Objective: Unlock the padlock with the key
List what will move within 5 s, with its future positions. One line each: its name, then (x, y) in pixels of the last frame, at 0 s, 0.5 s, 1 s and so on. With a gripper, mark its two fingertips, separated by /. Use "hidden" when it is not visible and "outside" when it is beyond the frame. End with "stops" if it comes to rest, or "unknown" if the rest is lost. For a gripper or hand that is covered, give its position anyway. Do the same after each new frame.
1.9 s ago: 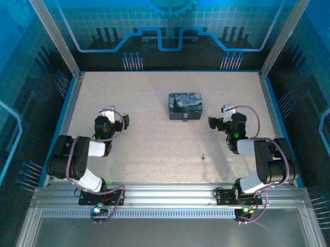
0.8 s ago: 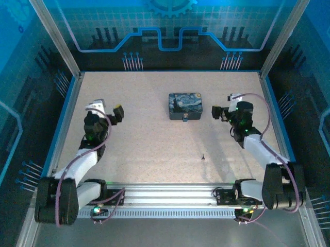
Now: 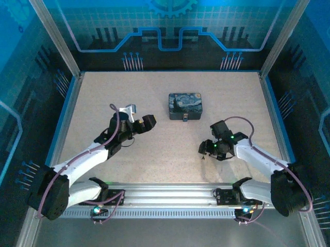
small metal key: (203, 157) (203, 157) hidden hidden hidden (180, 120) (179, 120) (177, 120) (175, 120) stops
robot's left gripper: (141, 122)/(154, 118) (140, 122)/(154, 118) (140, 121)/(154, 117) (139, 121)/(153, 117) (148, 115)/(159, 112) (171, 114)/(178, 113) (178, 115)/(181, 115) (179, 115)/(179, 115) (175, 114)/(175, 114) stops
robot's right gripper: (201, 152)/(211, 155) (202, 156)/(208, 159) (203, 160)/(206, 161) (203, 159)/(203, 159) (194, 135)/(195, 135) (184, 123)/(184, 123) (181, 122)/(181, 122) (181, 123)/(183, 123) (182, 120)/(186, 118) (176, 122)/(179, 121) (175, 121)/(177, 121)

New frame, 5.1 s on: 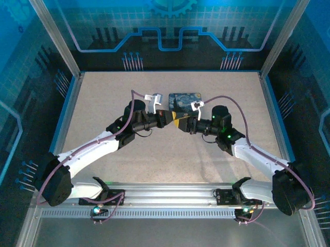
blue Starry Night tin box: (185, 106) (185, 106) (185, 106) (185, 106) (185, 106) (184, 108) (183, 110) (179, 116) (176, 121) stops
small blue padlock: hidden hidden (185, 119) (185, 119) (185, 119) (183, 121) (181, 122) (176, 129) (172, 134) hidden (172, 134)
small metal key: (174, 120) (174, 119) (176, 120) (195, 124) (211, 128) (214, 130) (216, 132) (208, 131) (198, 129) (183, 122) hidden
robot's left gripper: (175, 114)/(175, 114) (175, 114)/(175, 114) (169, 112)/(174, 112) (161, 104)/(174, 102) (188, 100)/(201, 102) (195, 104)/(207, 106) (191, 110)/(203, 114) (183, 121)/(194, 124) (177, 120)/(189, 123) (160, 131)/(173, 135) (161, 135)/(173, 138)
robot's right gripper: (175, 122)/(177, 121) (176, 121)/(176, 121) (178, 123)/(178, 123) (195, 126)/(196, 126) (215, 133)/(215, 133) (219, 135)/(219, 135) (218, 136)/(218, 136) (213, 137)/(213, 137) (199, 132)/(199, 132) (182, 120)/(182, 120) (179, 120)/(180, 120)

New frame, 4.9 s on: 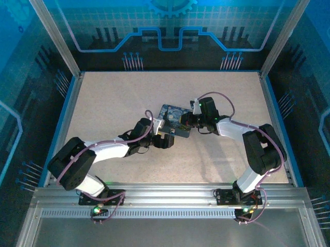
small metal key: hidden hidden hidden hidden hidden hidden hidden hidden hidden (185, 122) (185, 132)
robot's left gripper: (161, 135)/(173, 139) (166, 131)/(178, 134) (167, 134)/(178, 136) (167, 133)/(177, 134) (170, 131)/(178, 132) (172, 131)/(178, 132) (174, 131)/(179, 132) (175, 132)/(180, 132) stops
robot's right gripper: (180, 120)/(180, 120) (179, 120)/(179, 120) (179, 120)/(179, 120) (179, 120)/(179, 120) (179, 120)/(179, 120) (179, 120)/(179, 120) (179, 120)/(179, 120) (178, 120)/(178, 120) (178, 120)/(178, 120) (189, 127)/(189, 127) (191, 140)/(191, 140)

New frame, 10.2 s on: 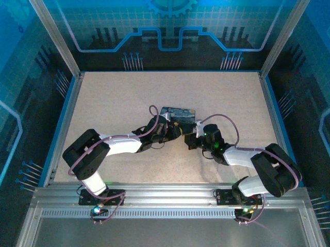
robot's left gripper: (178, 132)/(180, 132) (178, 132)/(180, 132) (178, 133)/(180, 132) (178, 132)/(180, 132) (178, 132)/(180, 132) (178, 132)/(180, 131) (177, 132)/(180, 131) (177, 130)/(179, 129) (177, 135)/(180, 134) (173, 134)/(180, 131) (164, 136)/(170, 132)

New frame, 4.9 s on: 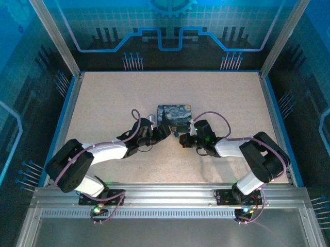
robot's left gripper: (164, 135)/(170, 131) (167, 138)/(171, 133) (170, 139)/(173, 134) (172, 138)/(175, 133) (174, 136)/(176, 133) (175, 134)/(176, 133) stops
robot's right gripper: (179, 139)/(179, 139) (178, 140)/(178, 140) (178, 140)/(178, 140) (178, 140)/(178, 140) (178, 140)/(178, 140) (178, 140)/(181, 141) (184, 135)/(192, 134) (180, 143)/(185, 131) (182, 145)/(183, 135) (182, 142)/(183, 135) (181, 139)/(181, 135)

